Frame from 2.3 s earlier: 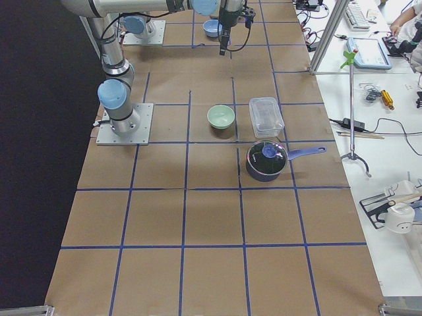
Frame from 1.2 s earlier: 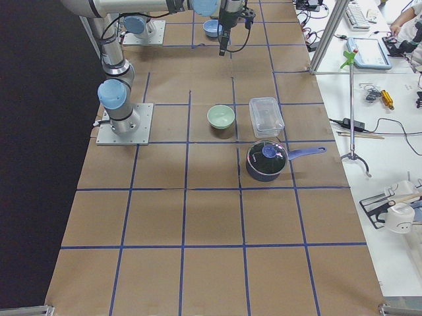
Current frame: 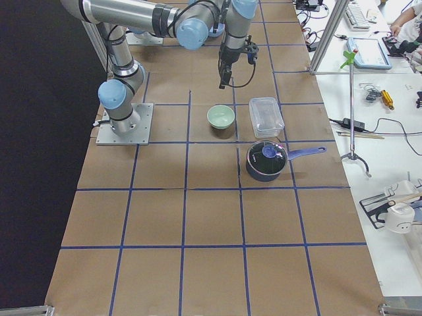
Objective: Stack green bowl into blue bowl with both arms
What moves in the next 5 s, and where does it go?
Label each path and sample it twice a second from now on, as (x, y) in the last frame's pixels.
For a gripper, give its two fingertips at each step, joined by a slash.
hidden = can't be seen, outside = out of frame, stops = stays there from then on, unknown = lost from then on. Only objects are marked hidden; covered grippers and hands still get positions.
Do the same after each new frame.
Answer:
green bowl: (221, 117) (221, 117) (221, 117) (221, 117) (221, 117) (222, 114) (225, 106) (228, 98) (231, 89) (236, 76) (243, 61)
blue bowl: (212, 28) (212, 28) (214, 30) (223, 39) (231, 47) (235, 54) (234, 59) (232, 64) stops
left gripper: (222, 88)/(222, 82) (220, 106)/(220, 99) (219, 120)/(219, 113) (221, 124)/(221, 117) (223, 127)/(223, 121) (225, 127)/(225, 121) (228, 118)/(228, 114) (231, 110)/(231, 107) (234, 100)/(234, 97) (238, 86)/(238, 83) (241, 70)/(241, 67)
right gripper: outside outside (214, 37)/(215, 33) (221, 45)/(222, 41) (228, 53)/(228, 50) (231, 57)/(232, 53) (229, 52)/(230, 48) (227, 47)/(227, 43) (225, 33)/(225, 29) (225, 22)/(225, 18) outside

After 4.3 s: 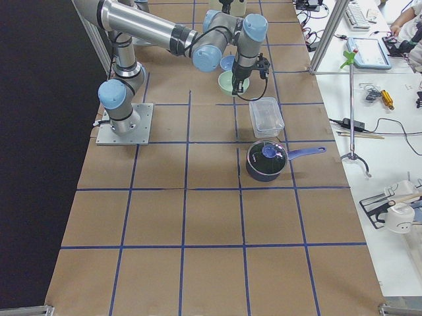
green bowl: (233, 83) (240, 68) (246, 53) (244, 53) (242, 55) (239, 58) (236, 61) (232, 64) stops
left gripper: (236, 94)/(236, 91) (239, 78)/(239, 75) (242, 62)/(243, 59) (240, 61)/(241, 59) (238, 63)/(239, 60) (235, 65)/(236, 62) (233, 68)/(234, 65) (230, 70)/(231, 67) (232, 68)/(234, 64) (228, 63)/(229, 58) (222, 58)/(223, 52)

